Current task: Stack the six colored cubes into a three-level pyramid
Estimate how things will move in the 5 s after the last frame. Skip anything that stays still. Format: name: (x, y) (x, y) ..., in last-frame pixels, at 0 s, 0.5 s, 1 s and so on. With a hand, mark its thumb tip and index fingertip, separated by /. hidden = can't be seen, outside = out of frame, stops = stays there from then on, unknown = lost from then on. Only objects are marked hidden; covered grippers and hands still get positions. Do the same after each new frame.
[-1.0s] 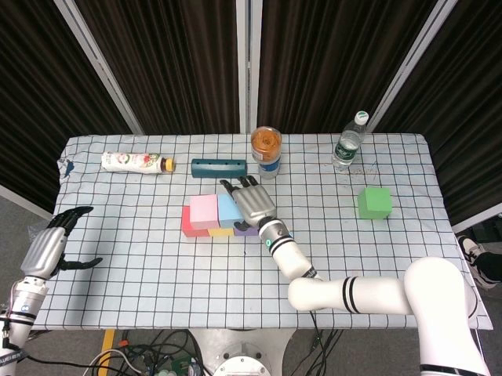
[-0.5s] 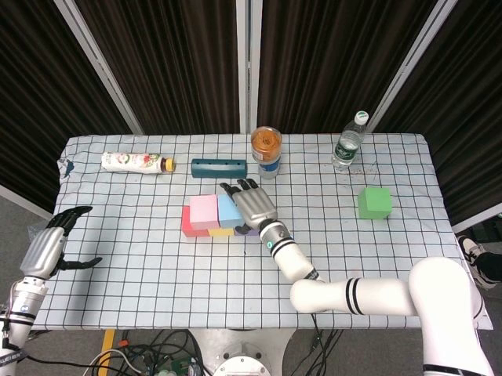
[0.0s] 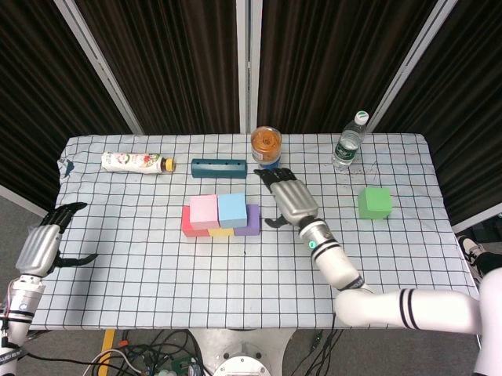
green cube: (375, 203) (375, 203) (375, 203) (356, 205) (322, 211) (306, 216) (300, 219) (300, 219) (300, 219) (300, 215) (284, 205)
left robot hand: (97, 255)/(87, 204) (104, 255)/(95, 204) (101, 255)/(90, 204) (97, 255)/(83, 204) (94, 256)/(80, 204) (93, 256)/(78, 206) (92, 258)/(77, 208) stops
right robot hand: (265, 220)/(254, 171) (354, 215)/(352, 166) (377, 222)/(373, 174) (359, 217)/(355, 173) (328, 222)/(315, 178) (314, 230)/(293, 187) (309, 232)/(282, 196) (307, 232)/(281, 203) (311, 229)/(285, 202) (310, 226)/(285, 197) (293, 218)/(271, 180)

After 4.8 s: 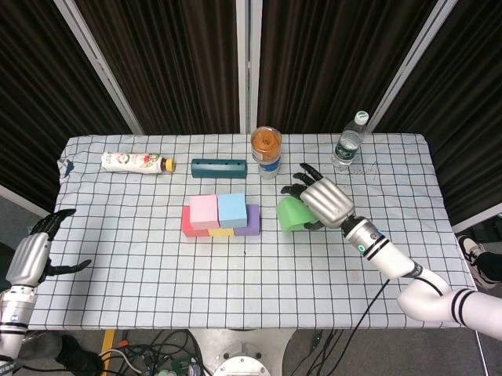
green cube: (294, 214) (273, 195) (236, 199) (222, 201) (214, 201) stops
left robot hand: (91, 261)/(76, 210) (91, 262)/(78, 212) (90, 263)/(76, 214) (91, 265)/(77, 216) (91, 267)/(78, 218) (90, 268)/(77, 220) (89, 269)/(76, 221) (89, 269)/(76, 221) (87, 269)/(74, 220) (75, 267)/(59, 219) (57, 266)/(38, 218)
right robot hand: (304, 226)/(282, 191) (281, 209)/(260, 167) (241, 211)/(215, 168) (227, 213)/(199, 170) (219, 214)/(189, 172) (219, 213)/(189, 172) (219, 214)/(189, 171) (219, 215)/(187, 169) (221, 216)/(187, 165) (276, 219)/(254, 166) (362, 222)/(360, 168)

